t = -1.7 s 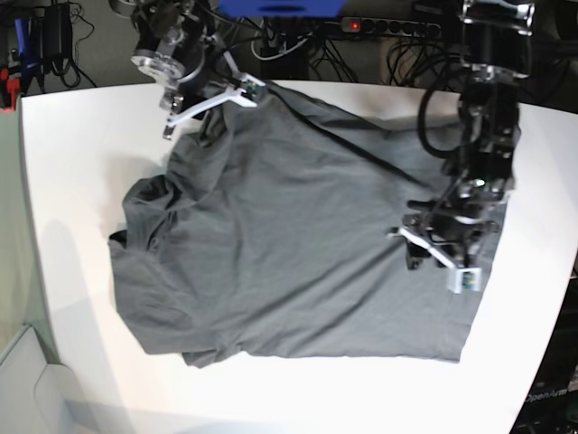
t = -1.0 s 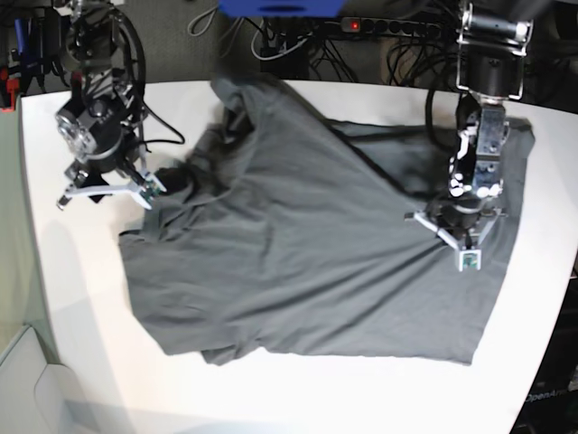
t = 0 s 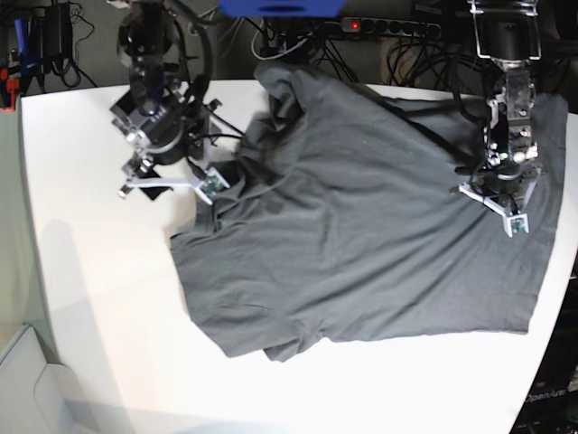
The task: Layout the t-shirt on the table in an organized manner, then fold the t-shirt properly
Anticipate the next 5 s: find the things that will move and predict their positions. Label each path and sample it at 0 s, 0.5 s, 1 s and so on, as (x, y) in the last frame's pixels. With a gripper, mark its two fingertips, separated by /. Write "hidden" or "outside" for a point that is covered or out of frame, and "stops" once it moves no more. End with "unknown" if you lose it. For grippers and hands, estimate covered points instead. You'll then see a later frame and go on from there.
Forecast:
grey t-shirt: (372, 215) (372, 214) (372, 212) (371, 211) (370, 210) (369, 210) (368, 210) (364, 208) (361, 206) stops
robot's left gripper: (492, 204)/(492, 204) (492, 203)/(492, 203) (492, 203)/(491, 203) (491, 203)/(491, 203) (491, 203)/(491, 203) (490, 204)/(490, 204) (491, 204)/(490, 204) (491, 207)/(491, 207) (489, 220)/(489, 220) (507, 240)/(507, 240) (506, 206)/(506, 206)
robot's right gripper: (201, 158)/(174, 183) (232, 162)/(206, 186) (195, 217)/(192, 220) (235, 227)/(233, 230) (176, 216)/(158, 235) (189, 185)/(188, 186) (243, 147)/(242, 148) (244, 119)/(243, 120) (215, 85)/(214, 86) (189, 149)/(188, 150) (231, 274)/(230, 275)

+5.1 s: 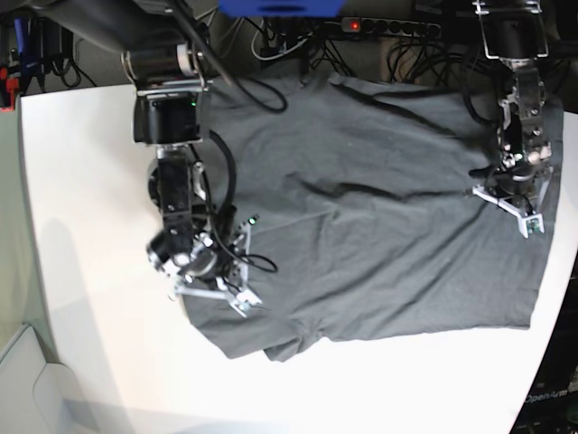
grey t-shirt: (359, 204) (352, 197) (356, 187) stops
robot's left gripper: (507, 207)/(507, 207) (508, 208)/(508, 208) (509, 215)/(509, 215) (518, 217)/(518, 217) (517, 209)/(516, 209) (516, 209)/(515, 209) (516, 207)/(516, 207) (517, 204)/(517, 205) (518, 196)/(517, 196) stops
robot's right gripper: (234, 265)/(233, 266) (199, 190)/(197, 191) (195, 194)/(194, 195) (201, 286)/(200, 287) (206, 264)/(204, 265) (211, 239)/(210, 240) (228, 276)/(227, 277) (241, 266)/(240, 267) (281, 267)/(280, 268) (295, 304)/(295, 305) (234, 254)/(233, 255)

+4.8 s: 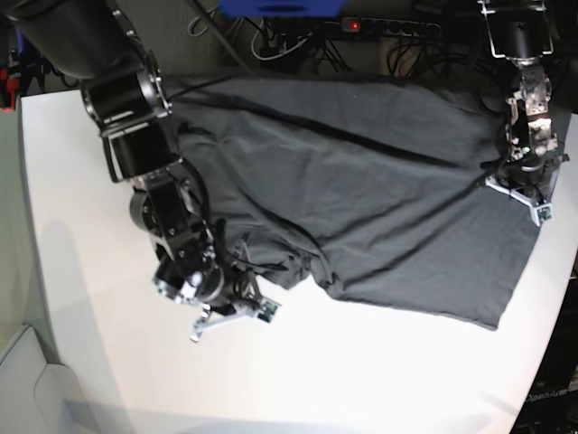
grey t-shirt: (359, 184) (357, 185) (354, 186) (346, 190) (342, 192) (341, 193) (341, 193) (336, 194) (323, 199) stops
robot's left gripper: (519, 193)/(519, 193) (519, 193)/(518, 193) (519, 194)/(519, 194) (518, 200)/(518, 200) (522, 240)/(522, 240) (536, 205)/(536, 205) (536, 174)/(536, 174) (518, 176)/(518, 176) (522, 215)/(522, 215) (516, 208)/(516, 208) (499, 244)/(499, 244)
robot's right gripper: (249, 297)/(248, 298) (213, 239)/(212, 240) (204, 225)/(203, 226) (206, 272)/(206, 273) (204, 331)/(203, 332) (167, 274)/(166, 275) (168, 171)/(167, 172) (152, 210)/(151, 211) (136, 249)/(135, 250) (120, 271)/(119, 272) (140, 220)/(139, 221)

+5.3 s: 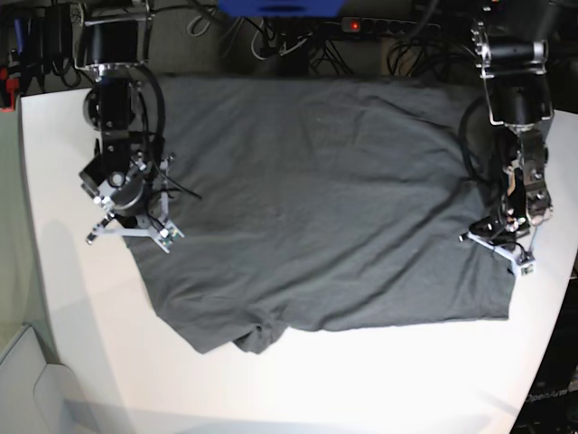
grey t-shirt: (325, 202) (327, 202) (326, 204) (321, 214) (321, 215) (321, 215) (326, 217) (325, 222) stops
robot's left gripper: (498, 235)/(498, 235) (536, 202)/(536, 202) (536, 186)/(536, 186) (518, 215)/(518, 215) (531, 259)/(531, 259) (494, 273)/(494, 273) (499, 274)/(499, 274) (478, 329)/(478, 329) (494, 306)/(494, 306) (493, 264)/(493, 264) (461, 300)/(461, 300)
robot's right gripper: (147, 213)/(146, 214) (161, 174)/(160, 175) (169, 184)/(168, 185) (156, 228)/(155, 229) (150, 268)/(149, 269) (192, 271)/(191, 272) (210, 275)/(209, 276) (159, 318)/(158, 318) (152, 345)/(151, 345) (154, 340)/(152, 341) (149, 318)/(148, 319)

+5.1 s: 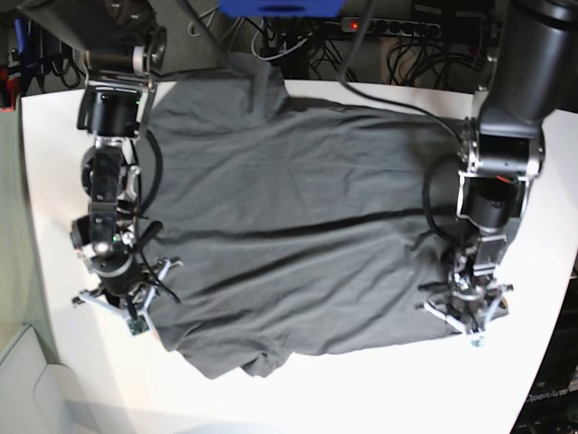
robot's left gripper: (462, 320)/(461, 320) (506, 304)/(506, 304) (504, 271)/(504, 271) (537, 249)/(537, 249) (550, 226)/(550, 226) (536, 175)/(536, 175) (528, 131)/(527, 131) (520, 89)/(520, 89) (515, 74)/(515, 74) (533, 130)/(533, 130) (541, 138)/(541, 138)
robot's right gripper: (146, 313)/(144, 314) (140, 302)/(139, 302) (156, 296)/(155, 297) (176, 277)/(175, 278) (172, 235)/(171, 235) (168, 207)/(167, 208) (175, 160)/(174, 161) (154, 161)/(153, 162) (150, 154)/(149, 154) stops

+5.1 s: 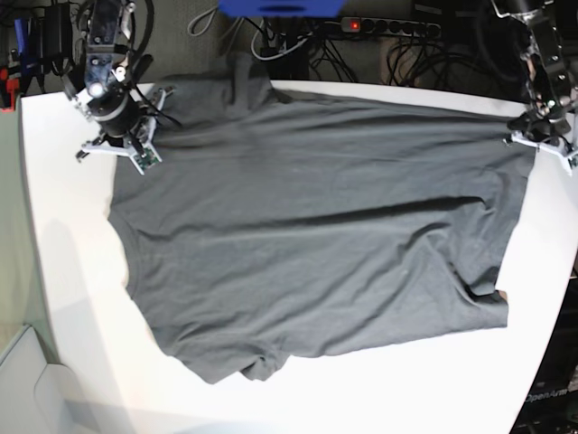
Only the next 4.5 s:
robot's left gripper: (543, 135)/(543, 135) (511, 62)/(511, 62) (533, 100)/(532, 100) (541, 111)/(541, 111) (556, 220)/(556, 220) (518, 265)/(518, 265) (518, 250)/(518, 250) (547, 231)/(547, 231) (552, 229)/(552, 230) (557, 206)/(557, 207)
robot's right gripper: (150, 151)/(149, 152) (155, 153)/(153, 154) (155, 156)/(154, 157) (141, 154)/(133, 159) (135, 188)/(127, 193) (134, 179)/(125, 184) (227, 270)/(219, 276) (230, 320)/(223, 324) (197, 300)/(190, 302) (171, 299)/(163, 300)

